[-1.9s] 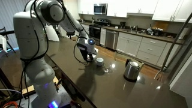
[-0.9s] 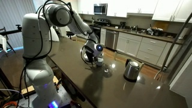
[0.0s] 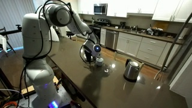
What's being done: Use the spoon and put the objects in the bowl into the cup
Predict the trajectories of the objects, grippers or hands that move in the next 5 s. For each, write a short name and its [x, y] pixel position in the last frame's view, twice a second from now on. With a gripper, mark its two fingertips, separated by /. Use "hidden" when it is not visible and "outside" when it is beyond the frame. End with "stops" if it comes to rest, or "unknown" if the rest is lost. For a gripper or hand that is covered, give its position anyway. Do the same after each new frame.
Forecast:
spoon: [94, 60] [93, 60] [92, 59] [91, 58] [90, 58] [90, 57] [90, 57] [91, 57] [93, 57] [93, 57] [94, 58]
gripper: [93, 59]/[91, 53] [92, 58]/[91, 54] [92, 57]/[92, 56] [92, 56]/[91, 55] [91, 54]/[90, 54] [93, 54]/[92, 53] [93, 54]/[93, 54] [94, 54]/[94, 54] [95, 52]/[95, 52] [96, 51]/[96, 51] [97, 52]/[97, 52]

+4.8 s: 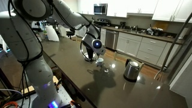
spoon: [94, 57] [94, 58] [96, 59] [96, 60] [97, 60] [97, 61] [96, 60] [97, 59] [98, 56] [97, 53] [93, 53]
gripper: [97, 52]/[97, 51] [98, 53]/[98, 53] [100, 55]/[100, 55] [102, 57]/[101, 57] [102, 58]/[102, 57] [101, 57]/[101, 56] [101, 55]/[100, 55] [101, 54]/[101, 54] [102, 52]/[102, 52] [101, 48]/[101, 47] [95, 47]/[95, 46]

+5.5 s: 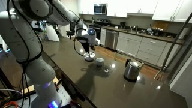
spoon: [89, 54] [87, 57] [86, 57] [86, 57] [86, 58] [87, 59] [89, 60] [91, 61] stops
gripper: [92, 49]/[91, 49] [89, 52]/[89, 52] [89, 55]/[89, 54] [89, 56]/[89, 55] [89, 56]/[89, 56] [89, 59]/[89, 56] [89, 61]/[87, 56] [88, 63]/[85, 58] [93, 55]/[89, 51] [95, 48]/[90, 45] [97, 45]/[90, 44]

